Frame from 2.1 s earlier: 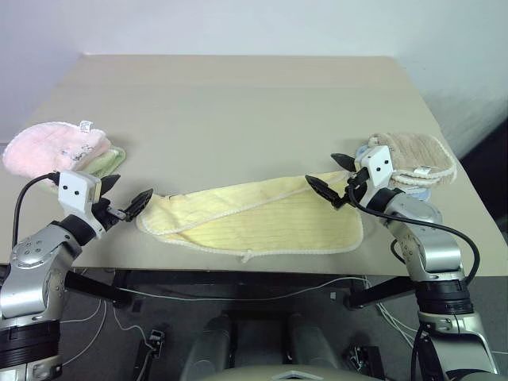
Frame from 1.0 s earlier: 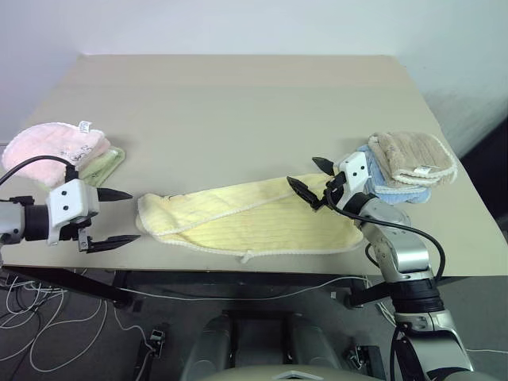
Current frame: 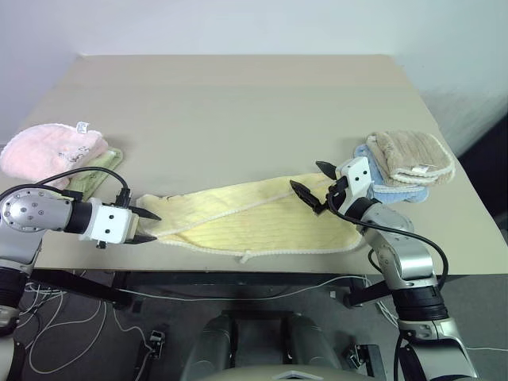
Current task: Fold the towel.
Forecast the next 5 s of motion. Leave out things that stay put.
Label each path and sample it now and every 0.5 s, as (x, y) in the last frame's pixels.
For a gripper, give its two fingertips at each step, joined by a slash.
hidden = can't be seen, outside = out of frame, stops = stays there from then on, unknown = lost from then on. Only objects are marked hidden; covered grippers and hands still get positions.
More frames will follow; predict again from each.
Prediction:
yellow towel: (258, 217) (257, 216) (256, 216) (255, 216) (255, 216) (253, 213) (248, 209) (243, 205) (240, 208) (241, 203) (241, 198)
left gripper: (162, 219)/(157, 238) (156, 218)/(154, 227) (149, 213)/(150, 220) (147, 214)/(149, 220) (146, 215)/(148, 221) (141, 214)/(143, 220) (127, 216)/(130, 221) (113, 218)/(117, 223) (111, 214)/(116, 220) (125, 192)/(129, 197) (139, 171)/(143, 175)
right gripper: (315, 162)/(290, 180) (324, 161)/(304, 185) (336, 161)/(323, 191) (337, 156)/(332, 185) (329, 167)/(333, 179) (334, 177)/(337, 185) (347, 202)/(347, 210) (360, 226)/(357, 235) (362, 232)/(357, 241) (351, 206)/(346, 214) (340, 181)/(335, 187)

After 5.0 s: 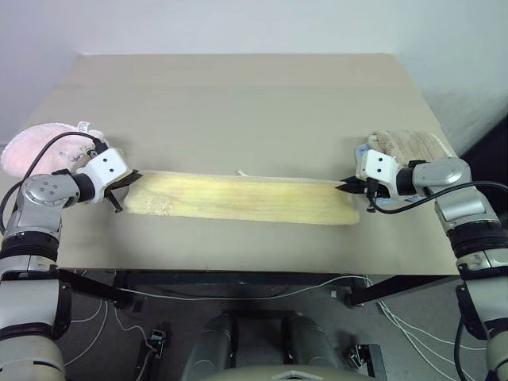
left gripper: (139, 171)/(143, 175) (130, 160)/(146, 174) (127, 150)/(153, 175) (169, 168)/(187, 197) (221, 197)/(231, 233) (223, 200)/(233, 236) (225, 204)/(234, 240) (226, 205)/(236, 240) (228, 206)/(237, 242) (230, 205)/(239, 241) (232, 204)/(241, 240)
right gripper: (340, 181)/(335, 187) (351, 164)/(339, 184) (358, 159)/(340, 187) (337, 211)/(325, 216) (337, 225)/(327, 210) (343, 228)/(335, 210) (350, 232)/(342, 210) (344, 214)/(338, 199) (332, 197)/(328, 190) (313, 189)/(309, 186) (294, 182)/(289, 182)

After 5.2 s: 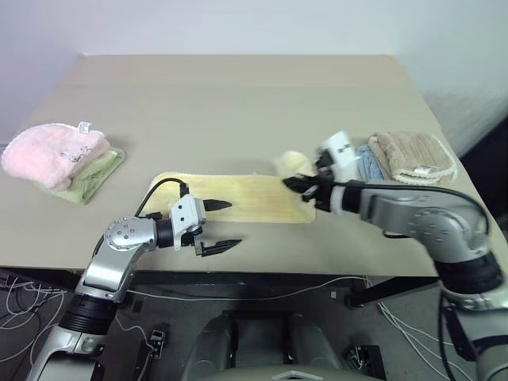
yellow towel: (237, 194) (227, 196) (226, 197) (225, 198) (226, 198) (227, 198) (230, 198) (218, 194) (220, 189) (235, 192) (240, 194)
left gripper: (233, 204)/(242, 240) (229, 207)/(241, 241) (204, 195)/(224, 223) (151, 195)/(176, 196) (147, 200)/(165, 190) (157, 204)/(166, 190) (161, 202)/(166, 191) (146, 191)/(149, 186) (179, 166)/(183, 163) (244, 181)/(247, 181) (262, 192)/(277, 204)
right gripper: (287, 179)/(282, 181) (250, 197)/(245, 200) (252, 179)/(237, 194) (257, 187)/(251, 193) (260, 176)/(257, 180) (264, 159)/(261, 163) (271, 152)/(268, 156) (275, 152)/(272, 156) (284, 150)/(281, 154) (291, 148)/(288, 152) (291, 149)/(288, 152)

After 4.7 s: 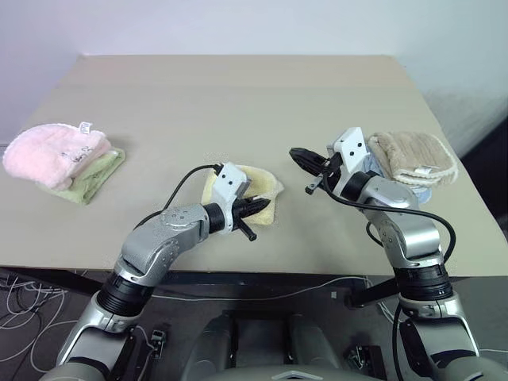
yellow towel: (240, 194) (240, 194) (240, 194) (237, 198) (237, 197) (231, 198) (225, 198) (224, 199) (224, 201) (321, 104) (405, 130)
left gripper: (268, 199)/(271, 201) (259, 187)/(281, 206) (228, 175)/(236, 179) (233, 201)/(237, 203) (198, 164)/(201, 165) (190, 177)/(193, 179) (182, 191)/(185, 194) (183, 192)/(187, 194) (184, 193)/(187, 195) (196, 195)/(199, 198) (211, 194)/(214, 196)
right gripper: (292, 148)/(289, 152) (291, 149)/(287, 152) (265, 166)/(262, 169) (250, 201)/(247, 204) (276, 182)/(268, 190) (268, 189)/(261, 190) (260, 196)/(255, 190) (240, 206)/(232, 198) (238, 206)/(234, 202) (333, 110)/(330, 103) (409, 138)/(410, 132)

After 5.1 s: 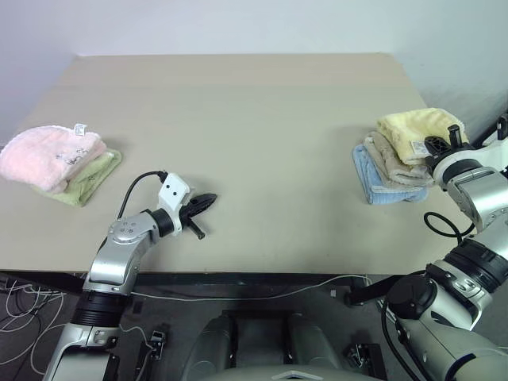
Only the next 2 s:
yellow towel: (422, 135) (428, 137) (433, 141) stops
left gripper: (214, 194)/(217, 196) (217, 196)/(220, 198) (220, 196)/(223, 199) (206, 196)/(209, 198) (174, 190)/(177, 193)
right gripper: (425, 144)/(426, 138) (433, 150)/(435, 124) (471, 135)/(468, 110) (402, 113)/(371, 106) (302, 156)/(275, 176)

